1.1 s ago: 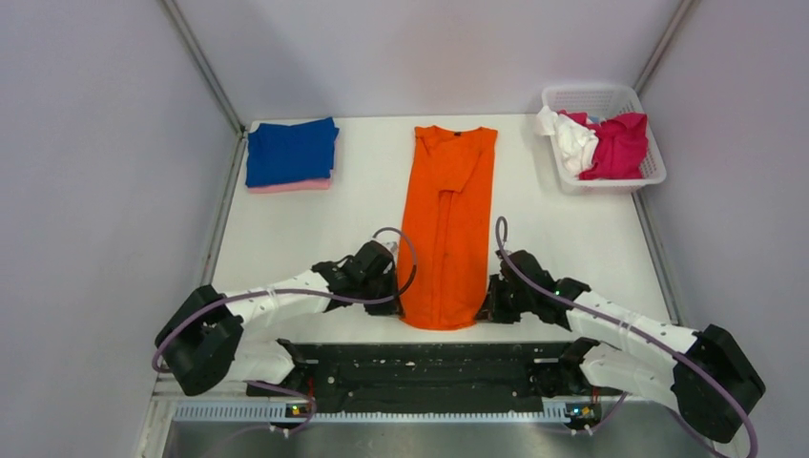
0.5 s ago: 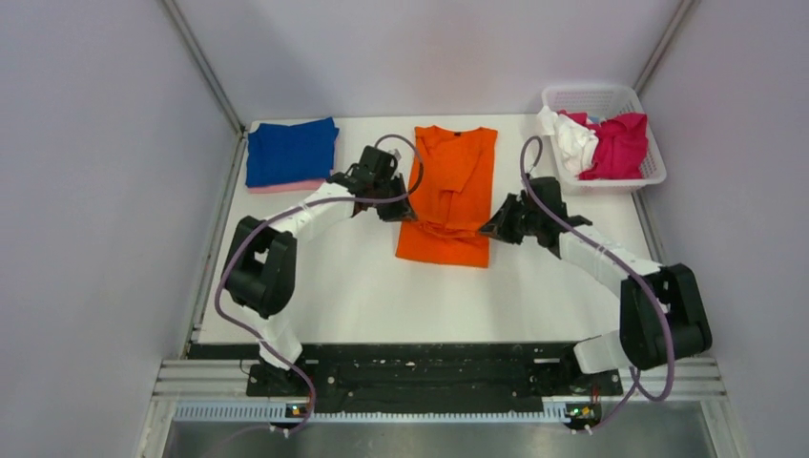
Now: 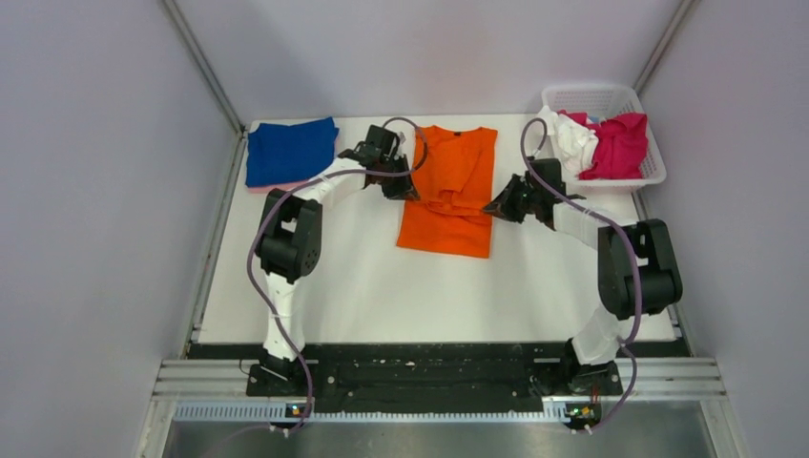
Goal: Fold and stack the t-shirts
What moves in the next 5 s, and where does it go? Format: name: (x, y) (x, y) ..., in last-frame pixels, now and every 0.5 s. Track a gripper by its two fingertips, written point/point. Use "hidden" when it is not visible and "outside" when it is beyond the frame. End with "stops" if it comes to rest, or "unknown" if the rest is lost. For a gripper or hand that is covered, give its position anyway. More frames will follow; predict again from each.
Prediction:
orange t-shirt: (449, 192) (449, 192) (449, 192) (447, 200) (441, 222) (438, 225) (436, 224) (438, 222) (439, 221) (419, 203) (376, 172)
robot's left gripper: (416, 198)/(417, 197) (394, 173)/(420, 164) (385, 240)/(406, 231) (405, 241)/(405, 241) (394, 267)/(394, 267) (381, 245)/(381, 245) (392, 188)/(392, 188) (383, 184)/(411, 174) (391, 215)/(414, 211) (401, 197)/(401, 197) (347, 152)/(347, 152)
robot's right gripper: (485, 210)/(485, 210) (478, 170)/(500, 186) (477, 241)/(503, 254) (476, 247)/(487, 252) (479, 274)/(479, 274) (477, 259)/(478, 259) (488, 215)/(489, 215) (485, 188)/(508, 202) (500, 199)/(526, 212) (506, 196)/(532, 210) (516, 203)/(545, 218)

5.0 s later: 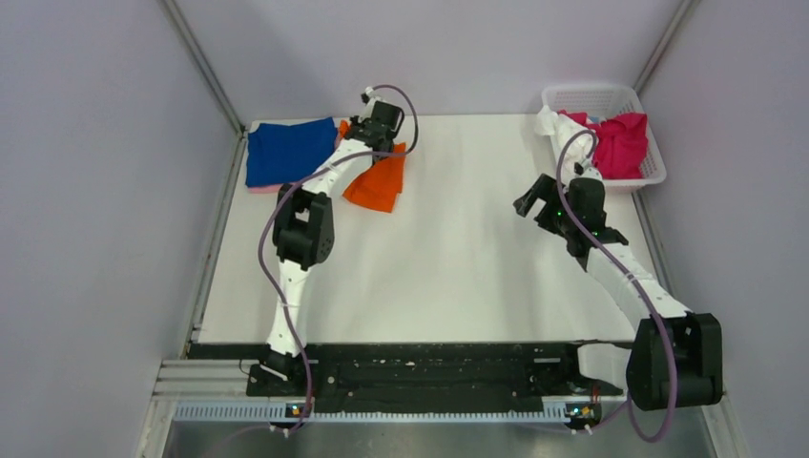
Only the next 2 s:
orange t-shirt: (373, 170) (338, 137) (316, 131) (304, 137) (299, 146)
robot's left gripper: (345, 149)/(345, 149) (325, 113)/(325, 113) (308, 98)/(308, 98) (245, 129)/(265, 127) (252, 138)/(285, 123)
robot's right gripper: (517, 202)/(547, 217) (529, 203)/(560, 219) (531, 202)/(563, 218) (534, 207)/(566, 225) (543, 215)/(573, 235)

